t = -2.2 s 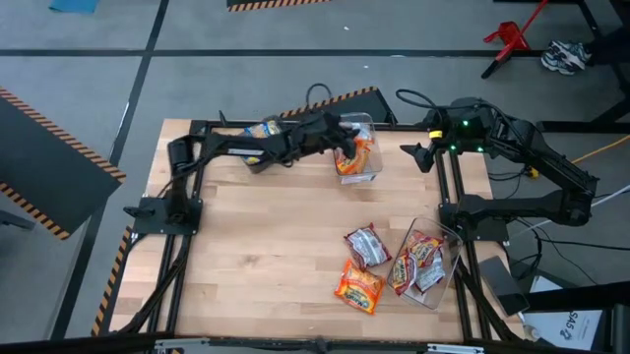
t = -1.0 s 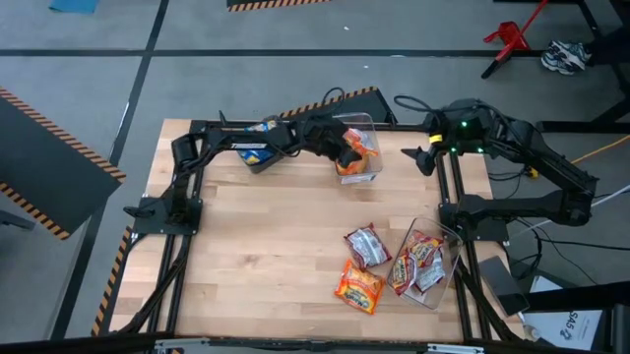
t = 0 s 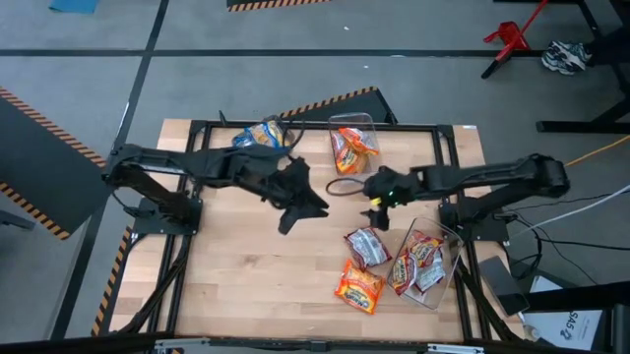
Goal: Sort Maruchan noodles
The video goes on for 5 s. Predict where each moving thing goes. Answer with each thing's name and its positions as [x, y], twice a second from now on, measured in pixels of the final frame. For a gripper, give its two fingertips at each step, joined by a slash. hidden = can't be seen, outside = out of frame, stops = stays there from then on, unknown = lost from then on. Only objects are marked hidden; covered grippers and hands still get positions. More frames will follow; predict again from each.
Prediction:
dark red and white noodle packet: [367, 247] [367, 247] [367, 247] [367, 247] [367, 247] [367, 247] [369, 246] [372, 245] [374, 241] [378, 232] [388, 226]
robot's left gripper: [329, 208]/[328, 215] [316, 222]/[314, 230] [313, 223]/[312, 231] [310, 214]/[310, 223] [333, 211]/[334, 220] [353, 231]/[350, 244] [364, 227]/[362, 244] [361, 232]/[361, 247] [360, 235]/[361, 239] [363, 232]/[363, 232] [373, 208]/[373, 208]
robot's right gripper: [360, 212]/[365, 192] [354, 229]/[360, 209] [351, 241]/[356, 222] [351, 235]/[357, 214] [374, 199]/[384, 175] [384, 202]/[392, 178] [384, 205]/[393, 180] [385, 205]/[393, 180] [385, 204]/[393, 180] [401, 191]/[406, 168] [441, 162]/[442, 141]

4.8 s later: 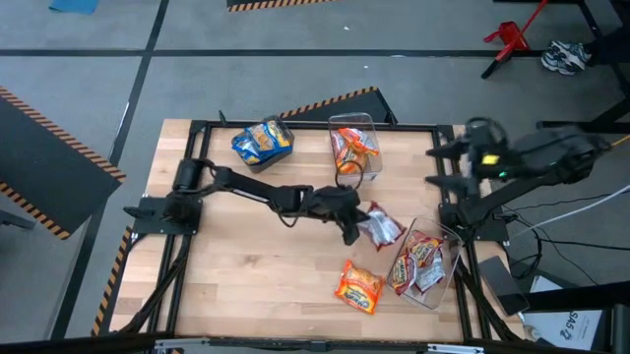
dark red and white noodle packet: [380, 226] [400, 227] [420, 228] [430, 231] [433, 233] [435, 235] [438, 247] [438, 253] [434, 261] stops
robot's left gripper: [369, 218]/[369, 218] [387, 208]/[387, 208] [417, 213]/[417, 213] [416, 226]/[416, 226] [419, 226]/[419, 226] [419, 228]/[419, 228] [427, 237]/[427, 237] [423, 244]/[423, 244] [428, 246]/[430, 251] [427, 259]/[428, 267] [397, 295]/[401, 305]
robot's right gripper: [424, 177]/[426, 154] [451, 147]/[457, 129] [450, 168]/[451, 146] [456, 173]/[455, 150] [458, 172]/[457, 149] [458, 172]/[457, 149] [459, 172]/[457, 149] [459, 173]/[457, 150] [460, 175]/[457, 152] [461, 180]/[456, 157] [462, 183]/[457, 160]

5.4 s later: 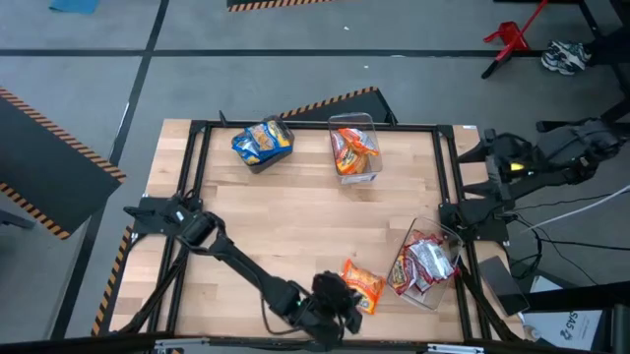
orange noodle packet: [360, 287] [360, 287] [360, 287] [360, 287] [359, 286] [359, 283] [361, 276] [361, 277] [364, 262] [366, 203] [363, 158]
robot's left gripper: [359, 291]/[364, 296] [350, 300]/[356, 311] [351, 301]/[361, 312] [332, 280]/[342, 292] [334, 276]/[343, 289] [336, 280]/[344, 292] [344, 279]/[345, 280] [356, 279]/[357, 279] [365, 267]/[366, 268] [372, 211]/[373, 212] [367, 141]/[368, 142]

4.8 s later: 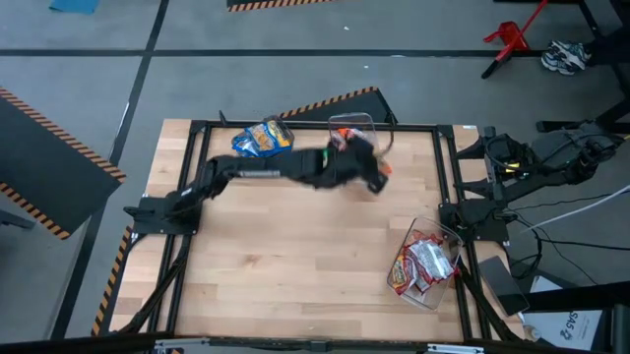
robot's left gripper: [370, 160]/[371, 161] [367, 144]/[368, 145] [356, 157]/[357, 158] [350, 167]/[353, 170] [355, 166]/[363, 173] [342, 159]/[350, 166] [327, 138]/[334, 147] [246, 122]/[253, 134] [231, 165]/[234, 174] [234, 184]/[233, 194] [245, 199]/[244, 208]
robot's right gripper: [450, 185]/[449, 160] [449, 181]/[449, 156] [449, 181]/[449, 155] [449, 181]/[449, 155] [449, 181]/[449, 155] [448, 173]/[451, 147] [450, 162]/[454, 136] [512, 127]/[507, 111] [462, 155]/[461, 142] [426, 181]/[426, 167] [399, 207]/[398, 192]

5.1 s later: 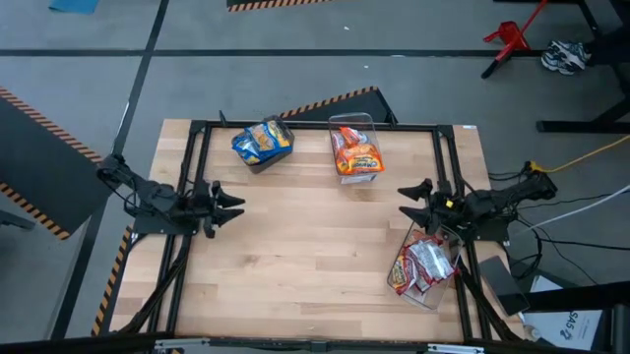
robot's left gripper: [246, 202]/[245, 211] [243, 219]/[238, 232] stops

